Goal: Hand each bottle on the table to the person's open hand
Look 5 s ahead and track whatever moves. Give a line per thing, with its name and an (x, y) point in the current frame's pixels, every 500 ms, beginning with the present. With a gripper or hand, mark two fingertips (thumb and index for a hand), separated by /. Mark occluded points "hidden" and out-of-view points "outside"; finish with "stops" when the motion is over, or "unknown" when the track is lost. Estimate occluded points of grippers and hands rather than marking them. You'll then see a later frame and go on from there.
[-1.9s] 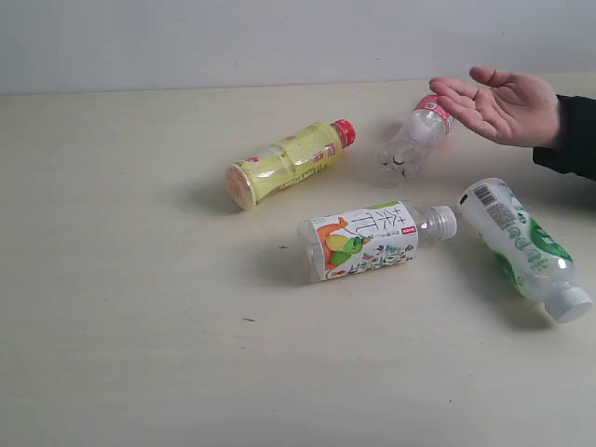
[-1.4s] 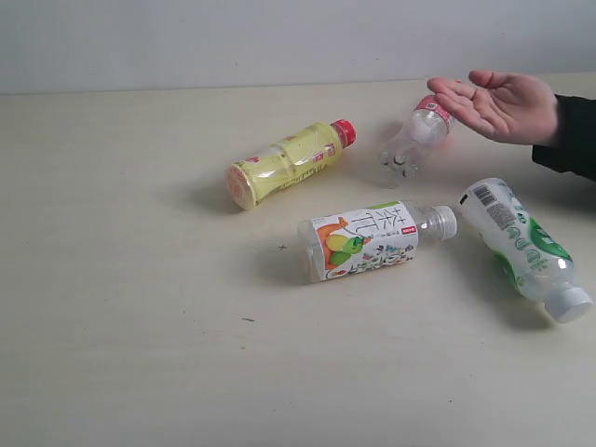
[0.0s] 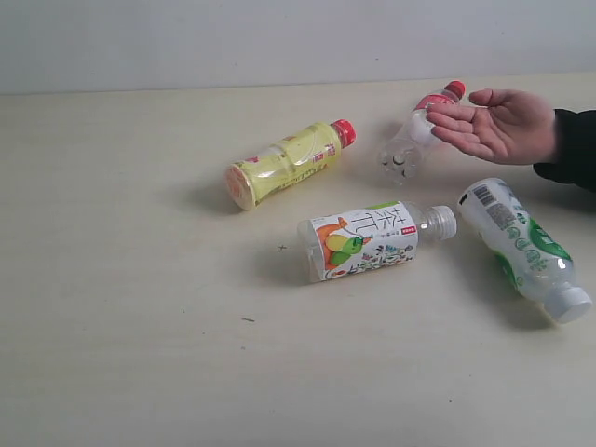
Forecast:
clear bottle with white fruit label: (373, 239) (373, 239) (373, 239) (373, 239) (373, 239) (373, 239) (373, 239) (370, 239) (396, 210) (426, 164) (456, 115)
robot's left gripper: outside (130, 185)/(130, 185) (359, 186)/(386, 259) (362, 189)/(386, 257) (356, 202)/(383, 265) (351, 219)/(376, 281) (352, 218)/(377, 279) (351, 237)/(369, 280) (359, 206)/(393, 248) (457, 115)/(529, 139) (495, 60)/(565, 34)

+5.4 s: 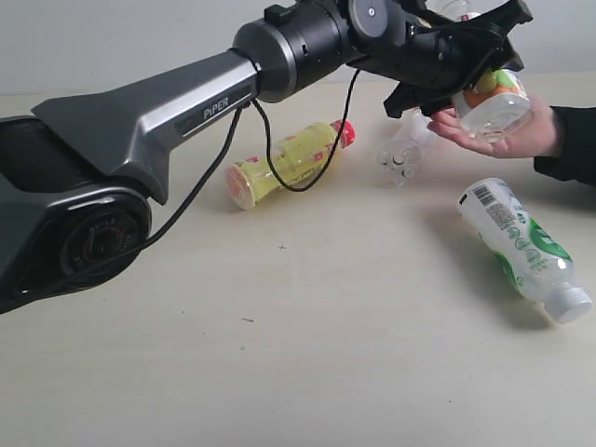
clear bottle with white fruit label: (480, 76) (473, 90) (471, 88) (477, 91) (483, 95) (484, 100) (483, 101) (482, 99) (480, 102) hidden hidden
person's hand: (468, 101)/(430, 114) (471, 97)/(432, 115) (471, 95)/(432, 113) (472, 94)/(432, 112) (472, 92)/(431, 112) (473, 92)/(430, 110) (469, 89)/(428, 105) (455, 87)/(429, 99) (447, 87)/(428, 99) outside outside
robot's left gripper: (470, 100)/(519, 67) (469, 113)/(511, 78) (468, 109)/(509, 73) (466, 110)/(512, 68) (465, 111)/(514, 67) (462, 115)/(521, 65) (459, 118)/(526, 63) (441, 105)/(510, 52) (431, 72)/(502, 23) (456, 89)/(456, 89) (495, 159)/(496, 159)

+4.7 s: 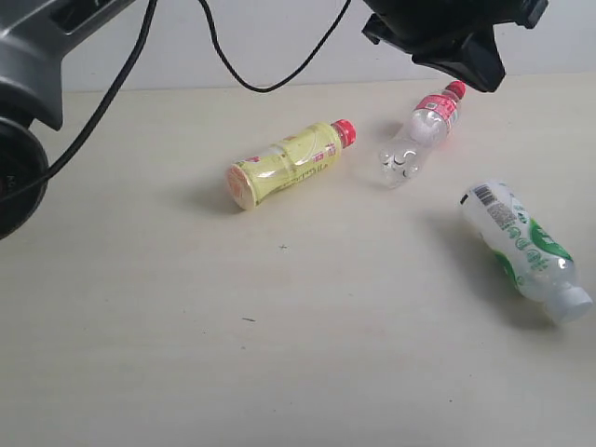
white bottle with green label: (523, 247) (523, 247) (523, 247) (523, 247) (523, 247) (523, 247) (523, 247) (523, 247) (523, 247) (546, 273) (557, 208)
person's hand: outside outside outside outside (469, 90)/(442, 84) (469, 91)/(441, 86) (470, 91)/(440, 88) (469, 93)/(438, 90) (463, 96)/(435, 93) (463, 100)/(434, 98) (461, 104)/(432, 103)
robot's left gripper: (491, 86)/(492, 86) (388, 229)/(389, 230) (111, 215)/(111, 215) outside outside stops
robot's right gripper: outside outside outside outside outside outside (536, 182)/(554, 178) (476, 231)/(536, 209) (475, 251)/(528, 233) (498, 280)/(548, 268) (501, 199)/(556, 191)

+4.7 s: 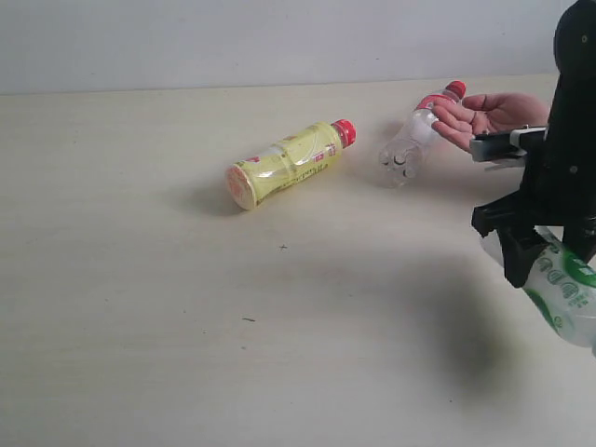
white bottle with green label: (555, 283) (558, 159) (540, 100) (503, 126) (490, 129) (485, 128) (483, 120) (483, 114) (487, 112) (566, 135) hidden
person's hand: (463, 102)/(434, 101) (461, 105)/(431, 104) (460, 107)/(429, 106) (461, 105)/(430, 104) (461, 103)/(431, 102) (460, 99)/(428, 99) (464, 95)/(423, 96) (480, 94)/(424, 100) (494, 95)/(426, 100) (540, 105)/(507, 117) outside
robot's right gripper: (513, 284)/(566, 273) (507, 119)/(566, 112) (486, 90)/(541, 84) (463, 117)/(512, 112) (453, 119)/(500, 115) (450, 111)/(496, 109) (436, 99)/(496, 98) (429, 86)/(502, 85) (453, 8)/(541, 2) (394, 26)/(478, 23) (300, 22)/(387, 25)

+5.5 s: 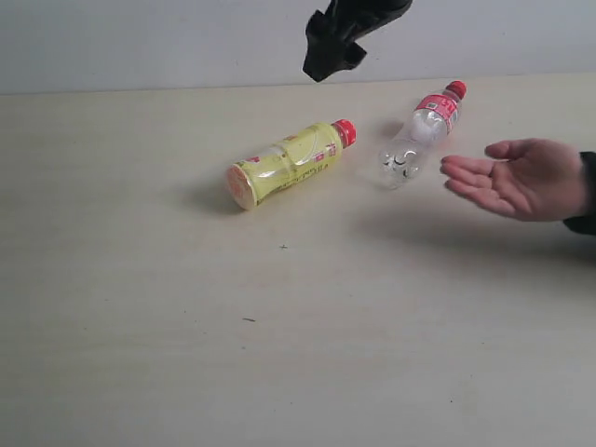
yellow bottle with red cap: (289, 163) (287, 161) (284, 159) (280, 156) (283, 158) (283, 144) (351, 82) (463, 32) (507, 65) (505, 125) (491, 144)
person's hand: (485, 151)/(442, 160) (445, 152)/(404, 156) (441, 149)/(403, 151) (437, 146)/(401, 147) (439, 153)/(403, 154) (438, 158)/(403, 160) (438, 160)/(402, 161) (436, 158)/(400, 161) (435, 155)/(399, 159) (436, 152)/(399, 156) (440, 149)/(404, 153)
robot's right gripper: (312, 78)/(352, 21) (301, 158)/(274, 96) (302, 176)/(275, 118) (301, 183)/(279, 127) (297, 177)/(283, 138) (297, 169)/(283, 130) (326, 100)/(342, 58) (428, 56)/(478, 25) (500, 25)/(567, 12) (453, 131)/(511, 127) (437, 165)/(491, 163)

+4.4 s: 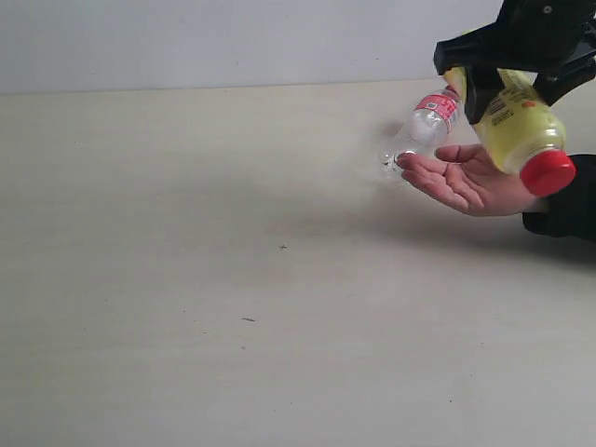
yellow bottle with red cap: (508, 121) (494, 140) (480, 160) (474, 169) (499, 171) (535, 171) hidden hidden hidden hidden hidden
person's hand: (435, 153)/(399, 156) (439, 150)/(403, 153) (443, 147)/(408, 150) (447, 147)/(409, 151) (488, 146)/(438, 156) (540, 145)/(478, 159) outside outside outside outside (572, 128)/(557, 147)
robot's right gripper: (468, 119)/(528, 111) (435, 164)/(489, 162) (442, 162)/(496, 159) (435, 163)/(508, 157) (434, 136)/(511, 129) (461, 43)/(550, 34) outside stops

